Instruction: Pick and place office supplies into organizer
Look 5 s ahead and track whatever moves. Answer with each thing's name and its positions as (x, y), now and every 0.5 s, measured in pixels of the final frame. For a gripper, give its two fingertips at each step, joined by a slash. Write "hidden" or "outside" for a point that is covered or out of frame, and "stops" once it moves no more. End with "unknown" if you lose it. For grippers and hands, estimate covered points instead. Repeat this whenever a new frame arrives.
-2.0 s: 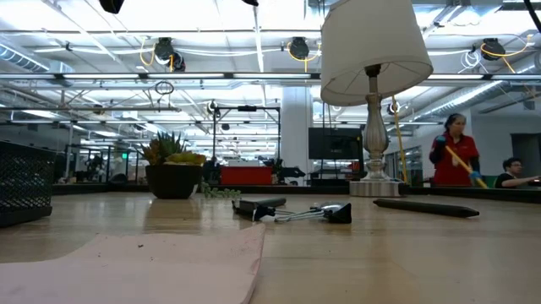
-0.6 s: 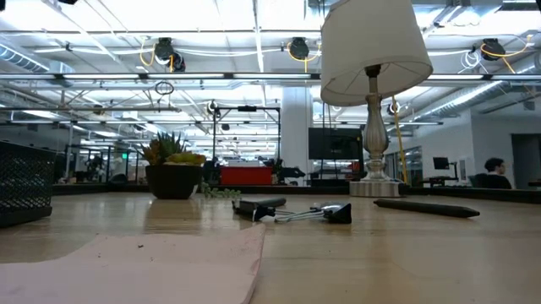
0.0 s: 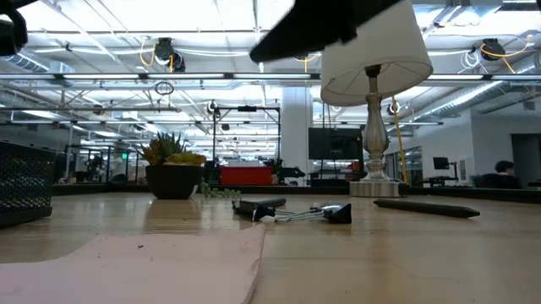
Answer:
black binder clip: (323, 214) (323, 214) (323, 214) (323, 214) (323, 214) (323, 214) (319, 214) (310, 214) (305, 214) (303, 213) (298, 211)
robot's right gripper: (253, 52)/(256, 55) (276, 48)/(280, 56) (283, 50)/(287, 58) (282, 48)/(286, 57) (282, 50)/(286, 58) (289, 68)/(292, 79) (342, 123)/(334, 132) (354, 205)/(340, 205) (334, 204)/(318, 203) (324, 180)/(298, 188) (329, 208)/(308, 205)

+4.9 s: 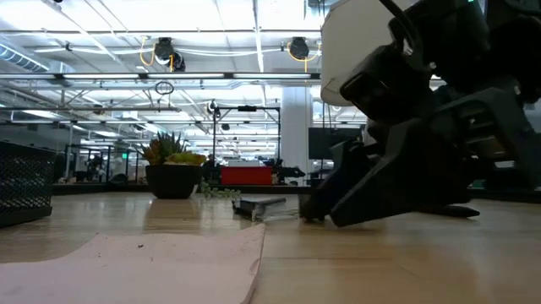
black binder clip: (299, 210) (295, 215) (295, 216) (309, 219) (314, 220) (301, 159) (289, 99) (270, 40) (263, 19) (258, 3) (257, 11)
black binder clip: (274, 211) (273, 211) (248, 211) stops
robot's left gripper: outside outside outside outside outside outside outside outside (217, 6)/outside (241, 2)/outside outside
robot's right gripper: (335, 211)/(310, 208) (326, 199)/(307, 202) (293, 241)/(281, 237) (359, 273)/(337, 258) (351, 263)/(337, 245) (347, 259)/(338, 246) (305, 154)/(302, 148) (262, 42)/(268, 37) (247, 1)/outside outside (245, 18)/(252, 11)

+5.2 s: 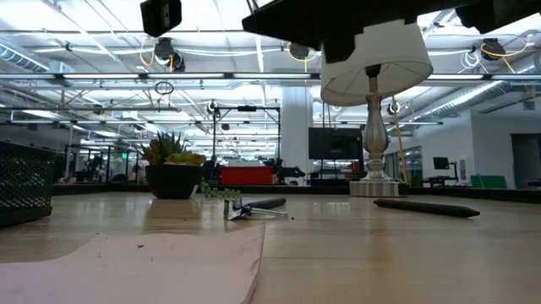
black binder clip: (257, 14) (254, 16) (249, 16) (246, 15) hidden hidden hidden hidden hidden hidden hidden
robot's left gripper: outside (232, 8)/outside (242, 17)/outside (240, 10)/(240, 8) outside outside outside outside outside outside outside
robot's right gripper: (246, 23)/(255, 16) (243, 34)/(253, 26) (239, 33)/(248, 27) (237, 25)/(246, 19) (275, 22)/(285, 10) outside (406, 21)/(403, 30) (422, 61)/(418, 73) (442, 18)/(427, 37) stops

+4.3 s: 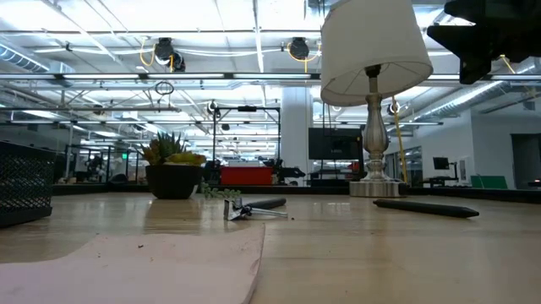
black mesh organizer: (25, 183) (25, 183) (25, 183) (25, 183) (26, 175) (29, 166) (29, 175) (30, 183) stops
robot's left gripper: outside outside outside outside outside outside outside (87, 38)/outside (180, 81)/(169, 65) (220, 158)/(224, 158) (230, 190)/(230, 189)

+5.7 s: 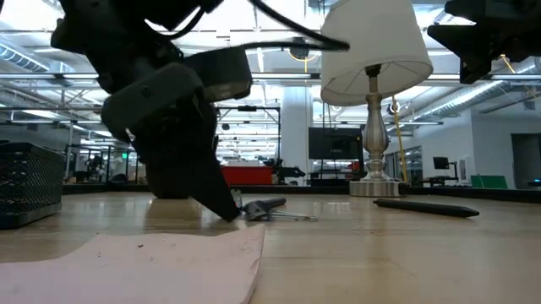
black binder clip: (271, 213) (274, 213) (274, 213) (271, 213) (258, 215) (251, 215) (228, 216) (227, 219) (228, 218) stops
robot's left gripper: (231, 206)/(231, 210) (237, 197)/(234, 202) (255, 172)/(241, 173) (259, 177)/(244, 179) (261, 210)/(246, 220) (247, 220)/(236, 224) (231, 208)/(215, 208) (203, 198)/(195, 197) (205, 203)/(177, 199) (213, 224)/(194, 229) (226, 226)/(208, 232)

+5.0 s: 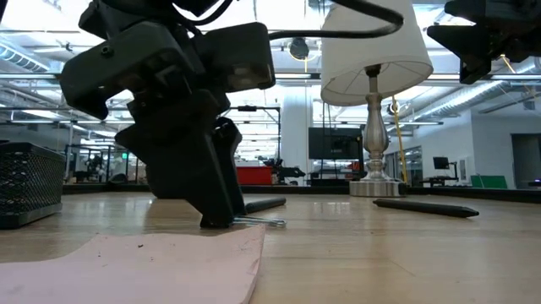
black binder clip: (232, 218) (231, 218) (217, 219) (203, 219) (161, 221) (108, 224) (63, 226) (63, 226) (81, 223) (90, 222) (85, 222)
robot's left gripper: (229, 225)/(210, 230) (210, 233)/(194, 239) (204, 233)/(187, 238) (188, 225)/(168, 226) (161, 193)/(138, 188) (93, 78)/(70, 63) (77, 45)/(75, 43) (118, 105)/(82, 56) (79, 196)/(38, 179) (116, 191)/(87, 188) (125, 191)/(100, 188)

